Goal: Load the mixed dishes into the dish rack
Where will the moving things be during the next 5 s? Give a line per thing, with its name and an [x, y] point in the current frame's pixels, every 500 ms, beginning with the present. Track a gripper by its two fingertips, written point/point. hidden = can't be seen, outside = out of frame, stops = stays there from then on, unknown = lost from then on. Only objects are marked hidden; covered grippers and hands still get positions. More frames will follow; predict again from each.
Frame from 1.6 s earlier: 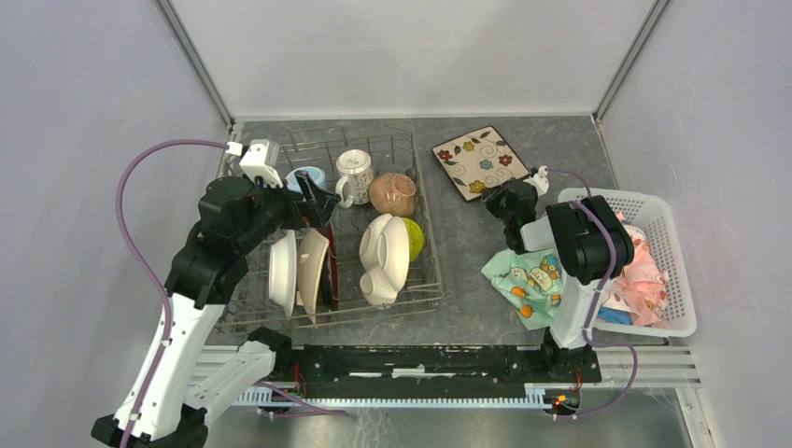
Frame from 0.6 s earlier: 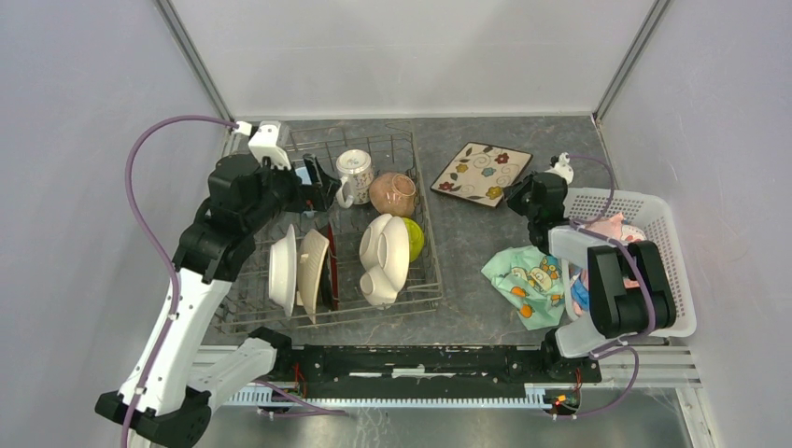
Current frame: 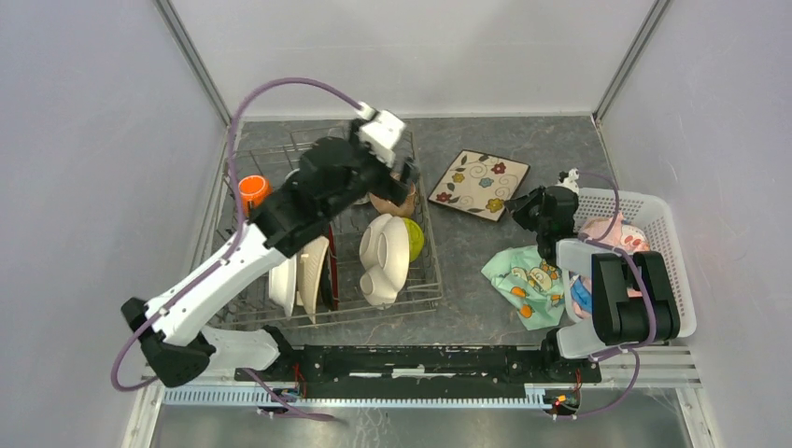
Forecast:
square floral plate: [479, 184] [481, 187] [483, 190] [484, 191] [484, 191] [485, 194] [488, 212] [474, 213] [468, 209] [464, 207] [460, 208]
robot's left gripper: [388, 147]/[419, 170] [474, 195]/[489, 230] [496, 213]/[502, 243] [511, 216]/[514, 243] [513, 210]/[518, 235] [512, 197]/[524, 222] [473, 213]/[486, 237] [426, 197]/[444, 215] [305, 177]/[328, 179] [255, 196]/[289, 190] [265, 207]/[299, 202]
robot's right gripper: [506, 202]/[508, 203] [514, 206]/[514, 207] [516, 204]/[517, 205] [517, 204]/[518, 204] [516, 204]/[517, 205] [518, 203]/[519, 204] [523, 220]/[524, 220] [506, 219]/[506, 219] [504, 208]/[504, 208] [488, 208]/[493, 210] [474, 186]/[489, 188]

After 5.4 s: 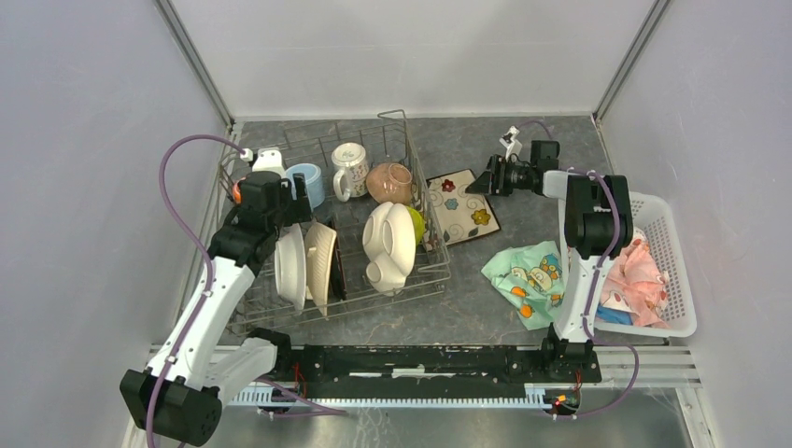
square floral plate: [459, 208] [452, 212] [465, 205] [484, 195] [493, 192] [499, 179] [490, 164] [467, 148] [443, 132] [420, 134] [394, 144]
robot's left gripper: [270, 205]/[303, 201] [273, 204]/[305, 200] [273, 204]/[305, 200] [274, 204]/[306, 200] [283, 203]/[313, 200] [278, 188]/[309, 186] [293, 148]/[324, 147] [346, 136]/[365, 130] [364, 110]/[380, 101] [376, 138]/[385, 129] [369, 134]/[369, 134]
robot's right gripper: [467, 191]/[477, 192] [465, 195]/[469, 196] [472, 195]/[472, 195] [516, 175]/[516, 175] [529, 183]/[529, 183] [538, 174]/[538, 174] [551, 156]/[551, 156] [557, 131]/[557, 131] [502, 112]/[502, 112] [459, 124]/[459, 124] [451, 125]/[453, 132]

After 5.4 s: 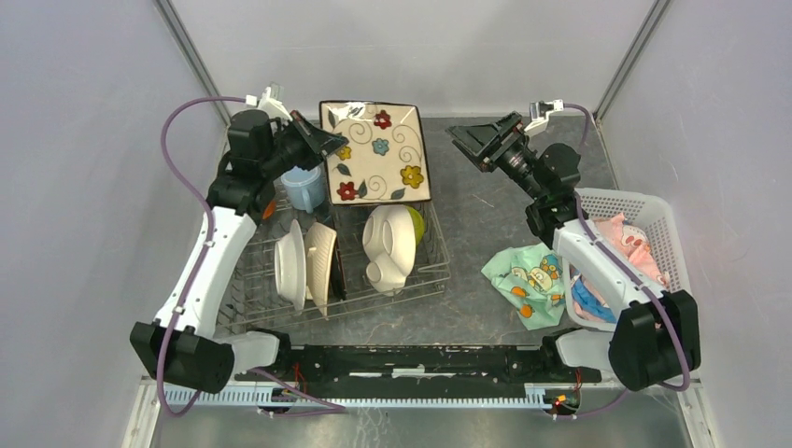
square floral plate: [375, 152] [324, 155] [280, 172] [258, 189] [233, 217] [220, 239] [227, 249] [236, 256] [246, 259] [253, 263] [256, 265]
robot's left gripper: [344, 139]/[344, 139] [300, 134]/[300, 134] [242, 164]/[242, 164] [242, 157]/[242, 157] [216, 176]/[216, 176] [188, 218]/[188, 218] [215, 215]/[215, 215] [224, 219]/[224, 219] [237, 223]/[237, 223] [239, 224]/[239, 224] [250, 235]/[250, 235]
robot's right gripper: [450, 128]/[455, 139] [451, 147]/[466, 151] [456, 187]/[481, 185] [462, 201]/[489, 195] [461, 204]/[489, 198] [459, 211]/[485, 204] [459, 214]/[485, 205] [457, 213]/[483, 202] [459, 213]/[485, 199] stops

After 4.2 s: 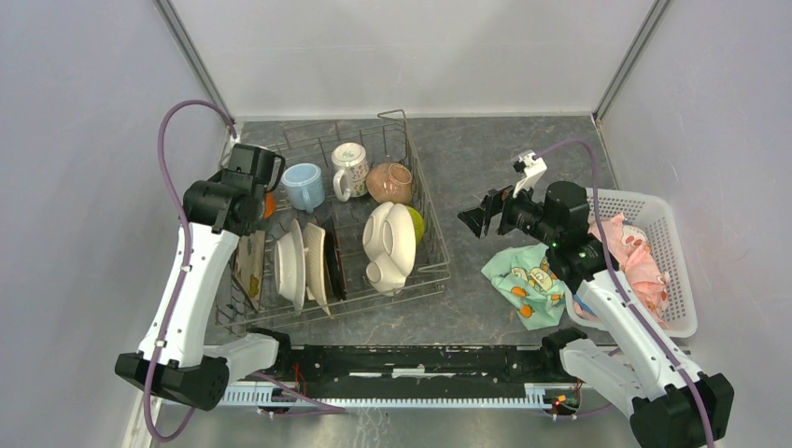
robot's left gripper: [238, 224]/[238, 224] [243, 225]/[243, 225] [246, 237]/[252, 236] [250, 227]/[267, 222] [247, 207]/[271, 198] [245, 194]/[274, 185] [231, 220]/[262, 211] [228, 226]/[258, 219] [244, 228]/[248, 227] [234, 232]/[239, 231] [216, 225]/[216, 225]
robot's right gripper: [459, 213]/[486, 200] [461, 213]/[489, 199] [463, 213]/[491, 199] [464, 212]/[492, 200] [461, 218]/[482, 209] [459, 218]/[476, 211] [458, 225]/[474, 219] [462, 224]/[478, 216] [460, 229]/[474, 222] stops

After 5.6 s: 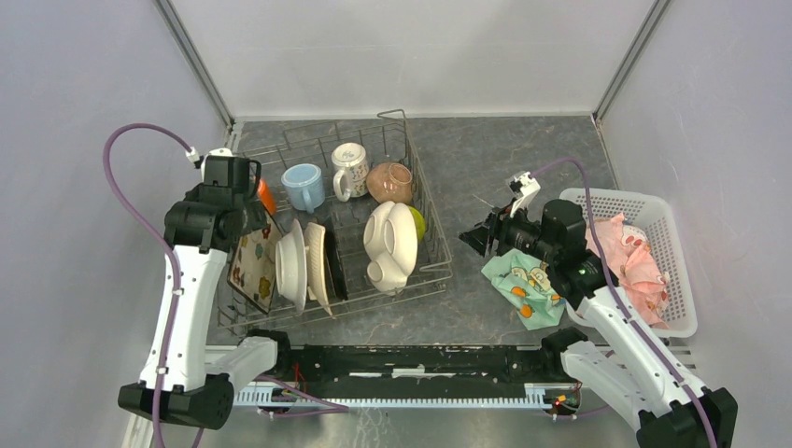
square floral plate: [252, 261] [255, 263] [256, 264] [255, 264] [252, 265] [244, 263] [231, 259] [234, 252] [235, 253] [244, 258] [249, 258]
robot's left gripper: [219, 231]/[251, 221] [243, 235]/[245, 235] [244, 236]/[244, 236] [242, 238]/[242, 238] [235, 243]/[236, 243] [215, 239]/[216, 239] [202, 248]/[203, 248] [203, 236]/[203, 236] [204, 237]/[205, 237] [216, 244]/[216, 244] [228, 231]/[228, 231]
robot's right gripper: [460, 235]/[474, 227] [459, 234]/[473, 226] [449, 192]/[473, 184] [444, 183]/[470, 175] [453, 171]/[481, 164] [458, 183]/[486, 174] [457, 184]/[485, 175] [456, 189]/[484, 179] [456, 196]/[483, 185] stops

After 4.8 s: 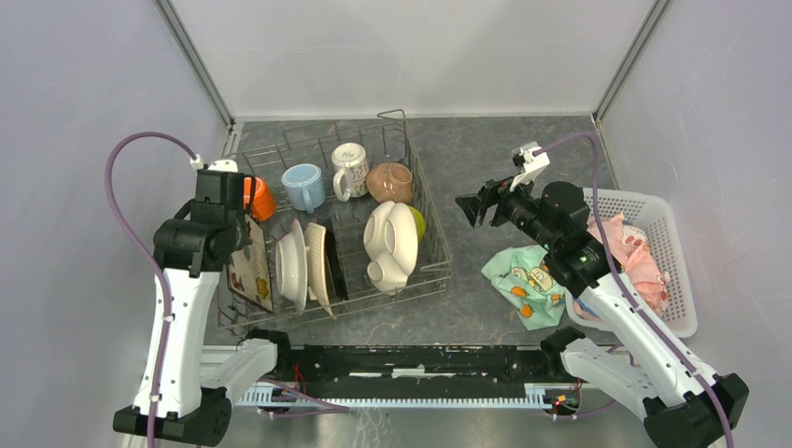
robot's left gripper: [226, 237]/[226, 237] [229, 227]/[229, 227] [227, 230]/[228, 230] [229, 226]/[229, 226] [231, 228]/[234, 228] [230, 228]/[232, 228] [230, 230]/[232, 230] [229, 237]/[231, 237] [234, 238]/[240, 238] [235, 236]/[238, 236] [247, 244]/[259, 247]
robot's right gripper: [457, 197]/[484, 185] [458, 198]/[487, 186] [459, 198]/[487, 186] [460, 201]/[487, 187] [459, 206]/[487, 192] [461, 208]/[489, 194] [463, 215]/[490, 200] [465, 218]/[492, 203] [467, 221]/[494, 206] stops

